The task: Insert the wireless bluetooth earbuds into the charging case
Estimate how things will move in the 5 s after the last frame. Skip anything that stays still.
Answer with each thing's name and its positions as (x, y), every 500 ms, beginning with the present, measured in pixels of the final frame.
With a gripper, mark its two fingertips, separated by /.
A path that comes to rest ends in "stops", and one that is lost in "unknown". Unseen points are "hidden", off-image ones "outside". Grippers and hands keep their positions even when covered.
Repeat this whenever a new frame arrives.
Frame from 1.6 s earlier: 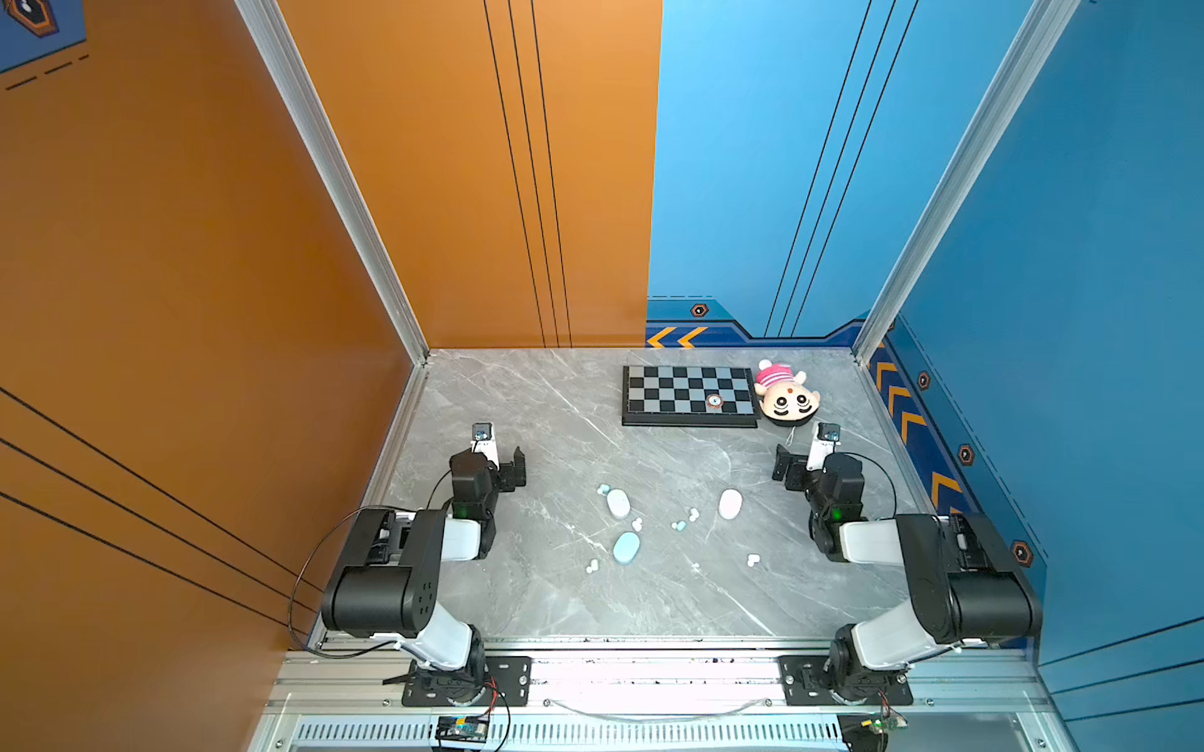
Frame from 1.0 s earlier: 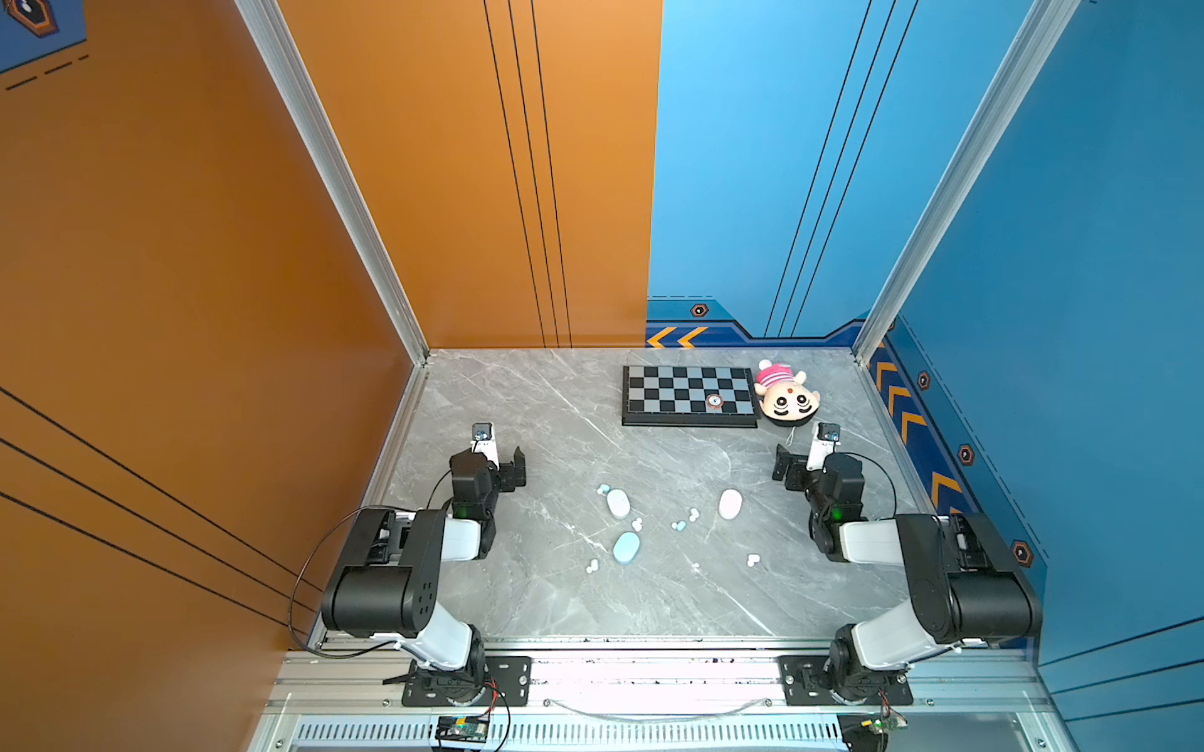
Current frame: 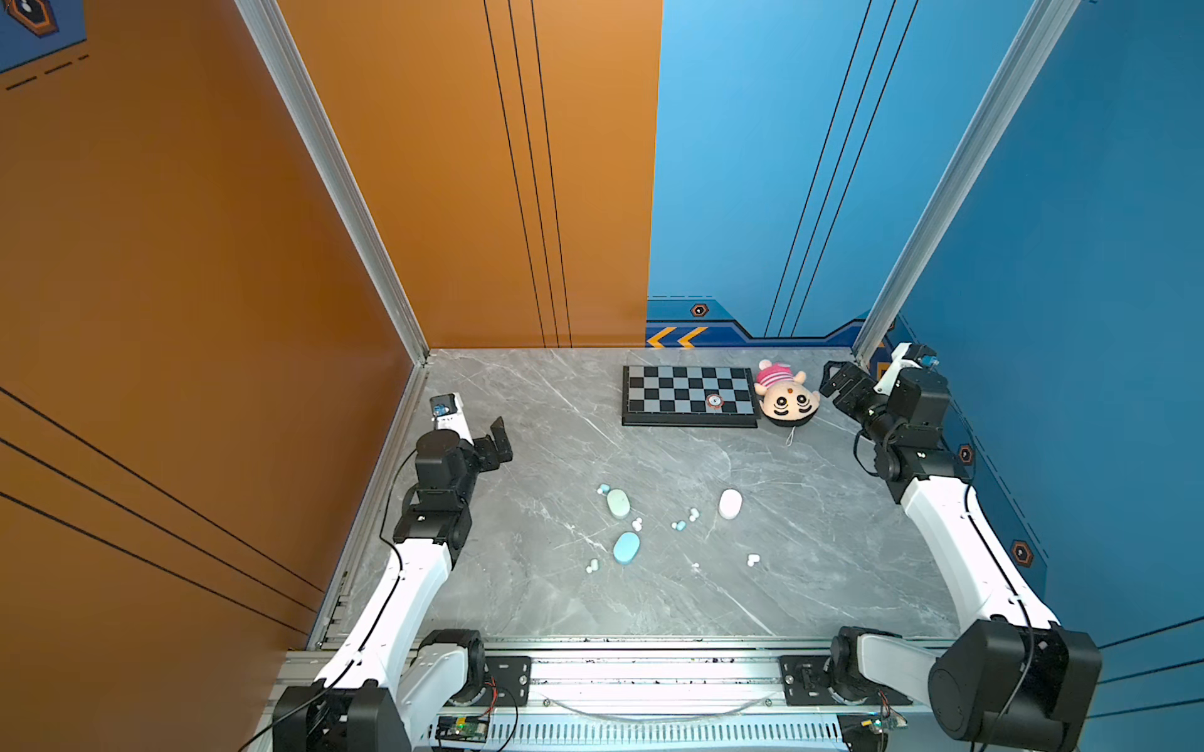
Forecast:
mint green charging case: (617, 504) hidden hidden hidden hidden hidden (638, 453) stops
robot's left gripper: (450, 429)/(500, 420) (485, 468)/(533, 471) (502, 479)/(548, 495) (505, 483)/(550, 500) (505, 485)/(551, 503) (511, 483)/(556, 500) (540, 463)/(580, 464) (583, 457)/(611, 455) (605, 446)/(619, 441) (617, 450)/(628, 445) (626, 452)/(632, 450)
robot's right gripper: (826, 365)/(861, 390) (650, 462)/(687, 460) (611, 515)/(640, 505) (606, 519)/(633, 509) (609, 512)/(628, 504) (612, 508)/(628, 501) (636, 463)/(650, 455) (640, 457)/(650, 453) stops

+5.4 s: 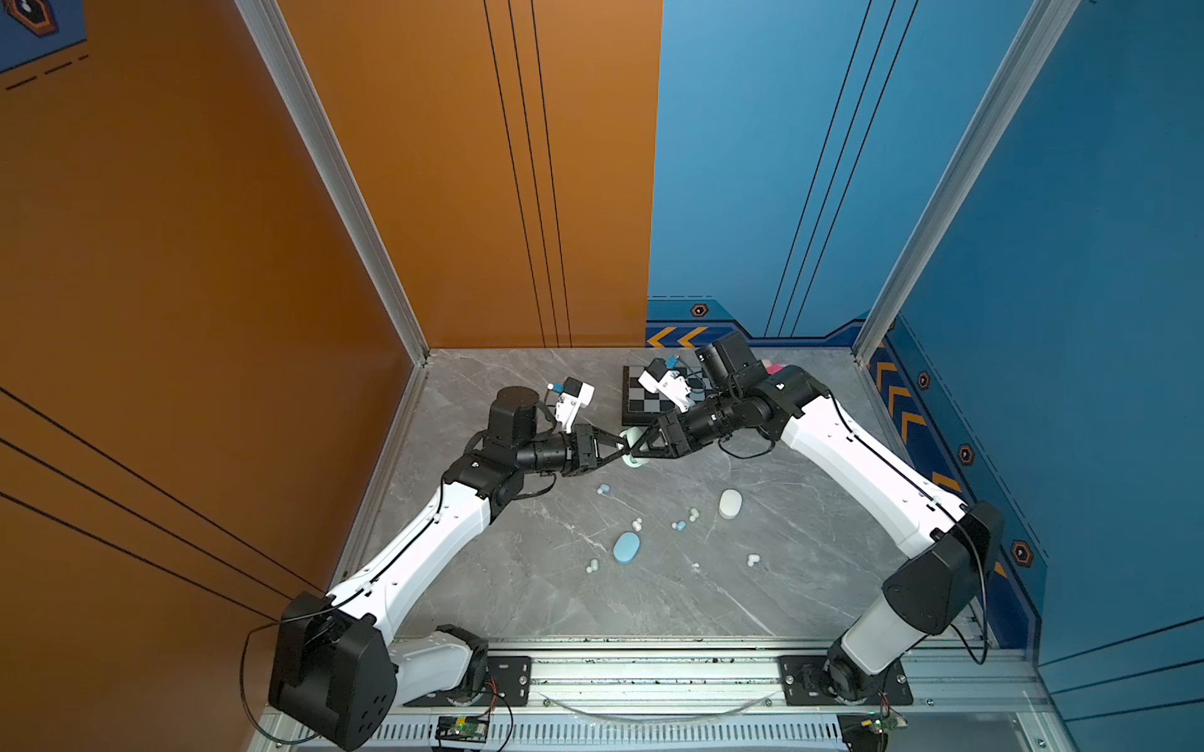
mint green charging case: (636, 447) (626, 440) (626, 440) (628, 441) (630, 443) (633, 441) (638, 437) (643, 439) (649, 463) (650, 484) (646, 491)
robot's left gripper: (628, 449)/(632, 447) (620, 443)/(625, 440) (618, 443)/(623, 440) (618, 449)/(623, 445) (617, 449)/(623, 446) (620, 447)/(625, 444) (624, 442)/(630, 439) (624, 443)/(640, 434) (612, 430)/(635, 453) (639, 450)/(650, 477) (649, 463)/(654, 476)
robot's right gripper: (633, 452)/(643, 449) (639, 444)/(663, 434) (627, 464)/(657, 437) (620, 458)/(651, 432) (628, 450)/(659, 428) (644, 442)/(663, 431) (645, 440)/(653, 436) (655, 433)/(657, 432) (666, 457)/(668, 455) (656, 483)/(656, 480) (657, 486)/(658, 483)

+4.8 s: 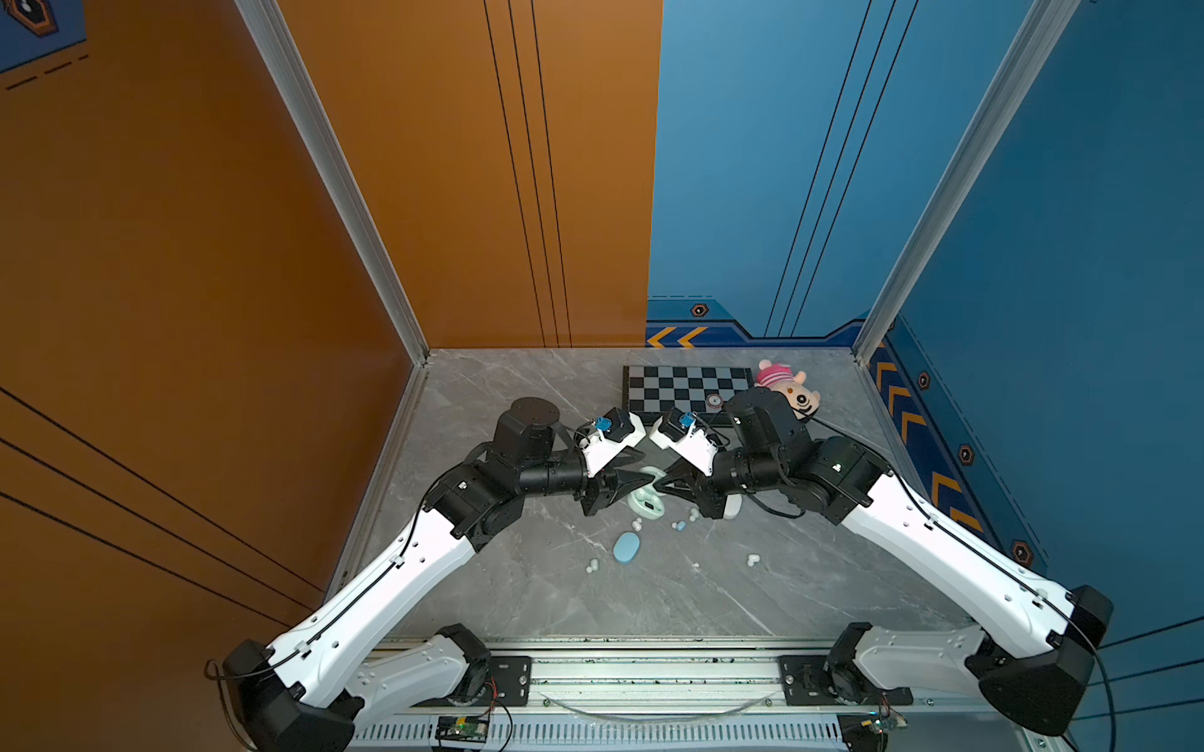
mint green charging case: (647, 494) (645, 485) (643, 476) (621, 464) (613, 466) (615, 465) (617, 464) (617, 464) (623, 461) (631, 455) (645, 450)
mint green earbud: (694, 513) (694, 513) (694, 513) (694, 513) (694, 513) (694, 513) (694, 513) (693, 515) (691, 501) (688, 480) (675, 451)
robot's left gripper: (645, 458)/(652, 479) (653, 470)/(655, 474) (639, 455)/(641, 458) (602, 437)/(605, 439) (600, 454)/(603, 455) (601, 450)/(604, 451) (603, 449)/(606, 450) (604, 450)/(607, 451) (607, 452)/(610, 453) (617, 441)/(620, 442) (632, 437)/(635, 438)
robot's right gripper: (656, 486)/(657, 483) (658, 485)/(659, 482) (678, 451)/(698, 427) (707, 442)/(727, 447) (683, 505)/(703, 503) (689, 515)/(706, 512) (693, 515)/(700, 513) (690, 514)/(697, 512) (691, 511)/(696, 510) (689, 477)/(694, 476) (674, 442)/(679, 442)

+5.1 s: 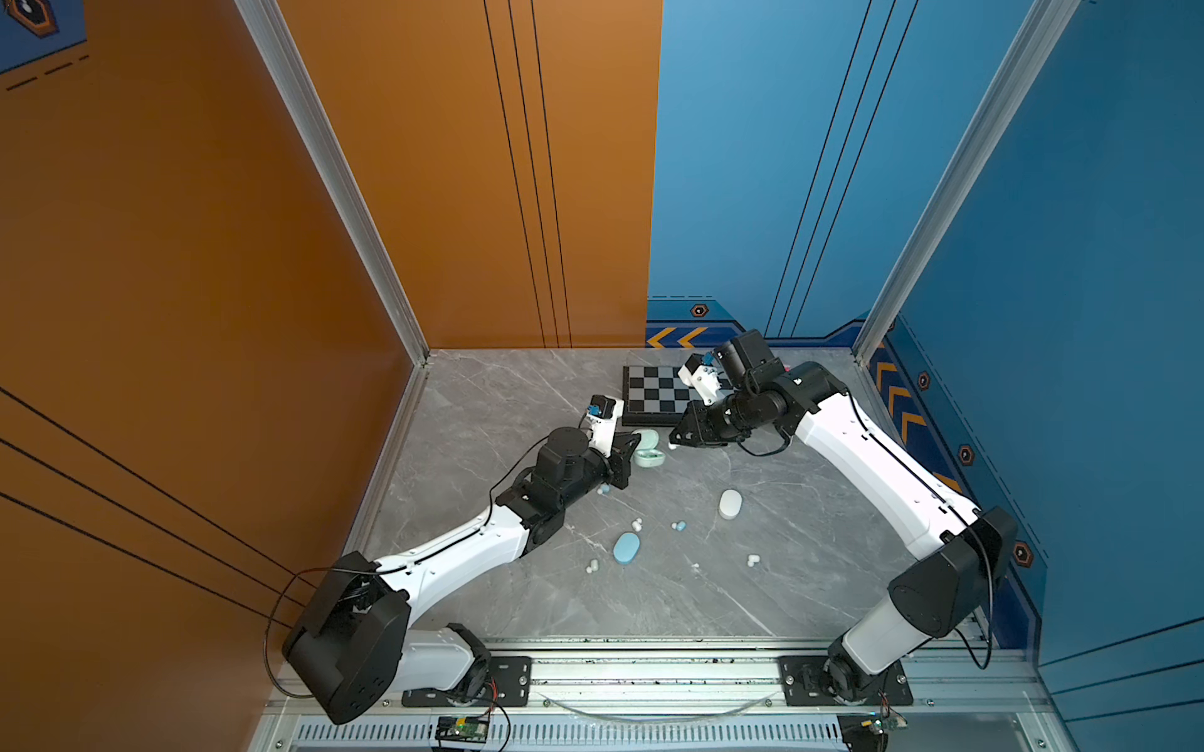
mint green charging case: (649, 449) (660, 442) (664, 440) (666, 440) (646, 441) (595, 444) (544, 447) (536, 460) stops
mint green earbud: (672, 446) (668, 444) (668, 444) (666, 446) (647, 446) (600, 447) (553, 447) (546, 460) stops
robot's left gripper: (637, 435)/(640, 437) (650, 426)/(653, 428) (654, 423)/(657, 425) (655, 425)/(658, 427) (656, 421)/(659, 423) (625, 405)/(628, 407) (525, 437)/(529, 439) (512, 453)/(517, 454) stops
robot's right gripper: (672, 439)/(677, 439) (669, 439)/(675, 439) (669, 438)/(677, 438) (665, 441)/(676, 440) (666, 430)/(680, 429) (692, 423)/(706, 425) (605, 527)/(622, 528) (580, 556)/(596, 558) (583, 566)/(597, 568) stops

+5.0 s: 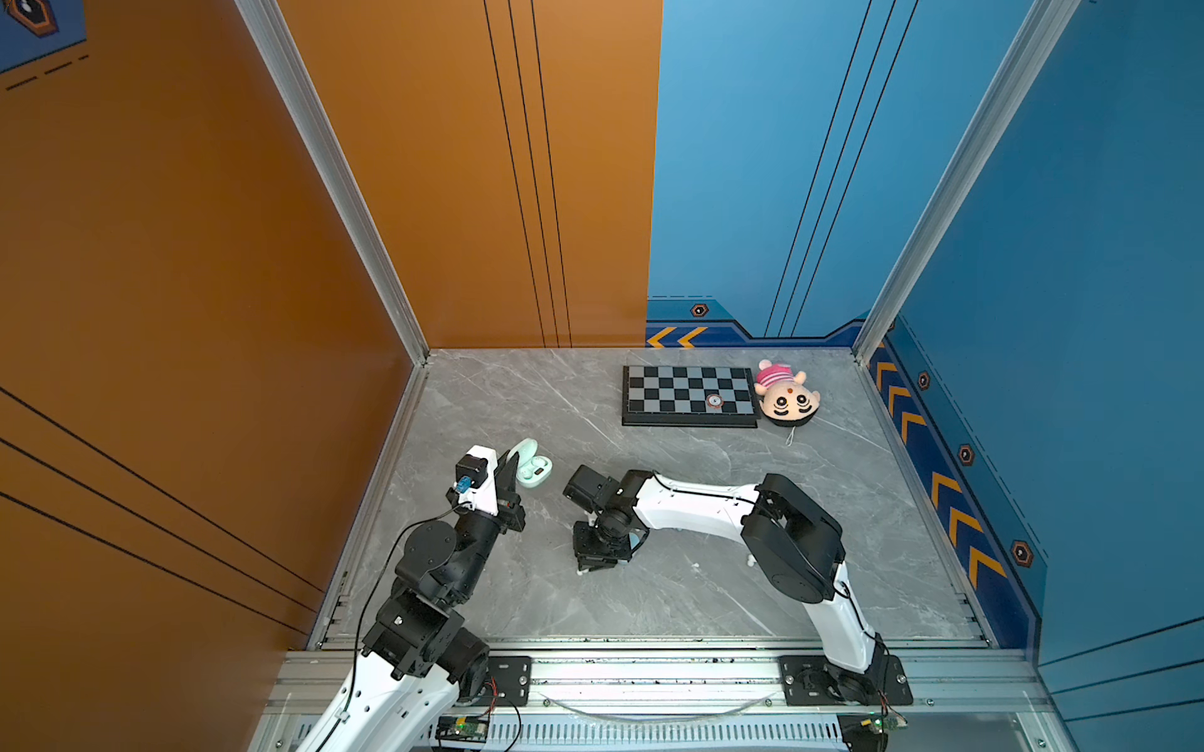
mint green charging case: (532, 464) (546, 461) (576, 455) (611, 440) (618, 436) (621, 434) stops
mint green earbud: (544, 464) (557, 461) (585, 461) (623, 446) hidden hidden hidden hidden (638, 442) (640, 442) hidden
mint green earbud: (583, 570) (593, 547) (626, 491) (634, 447) stops
robot's left gripper: (513, 453)/(517, 454) (528, 449)/(532, 450) (561, 443)/(564, 445) (601, 426)/(604, 428) (610, 422)/(613, 424) (612, 420)/(615, 422) (614, 421)/(617, 424) stops
robot's right gripper: (582, 568)/(589, 568) (592, 543)/(598, 543) (627, 487)/(633, 488) (636, 446)/(643, 447) (622, 439)/(629, 440) (620, 444)/(627, 445) (624, 440)/(631, 441) (622, 440)/(632, 442) (620, 433)/(635, 435) stops

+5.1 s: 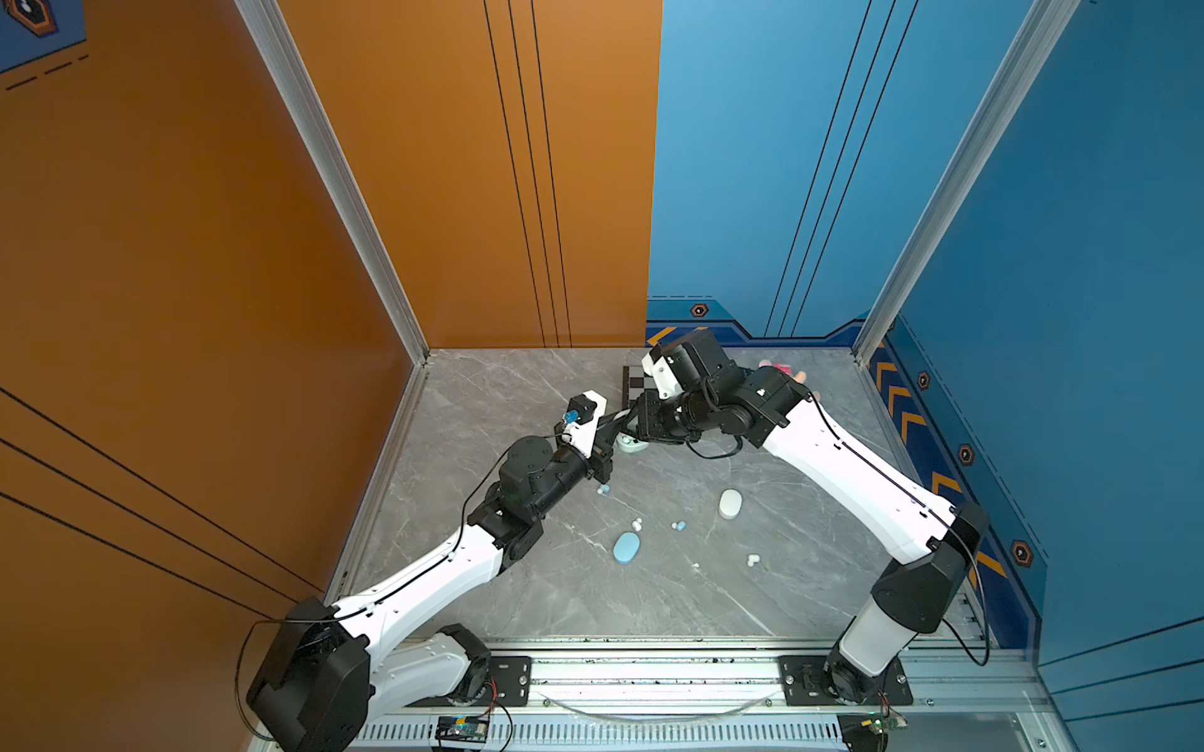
mint green charging case: (630, 432) (630, 432) (643, 432) (673, 459) (676, 469) (673, 472) stops
mint green earbud: hidden hidden (653, 440) (681, 465) (685, 473) (682, 474) (678, 474) (675, 474) hidden hidden hidden
mint green earbud: (628, 444) (628, 444) (640, 446) (669, 472) (674, 479) (672, 480) (669, 481) (668, 481) hidden hidden hidden
robot's left gripper: (621, 415)/(625, 418) (622, 414)/(625, 416) (632, 417)/(636, 419) (671, 446)/(674, 449) (670, 459)/(673, 460) (657, 465)/(660, 466) (654, 465)/(665, 469) (624, 442)/(660, 458) (582, 456)/(628, 479) (562, 473)/(609, 491) (562, 474)/(609, 491)
robot's right gripper: (621, 428)/(636, 430) (620, 431)/(634, 431) (672, 394)/(691, 400) (733, 434)/(751, 449) (718, 440)/(736, 454) (713, 437)/(731, 451) (708, 437)/(732, 454) (700, 435)/(734, 453) (660, 438)/(698, 452) (657, 465)/(692, 475) (666, 472)/(701, 480)

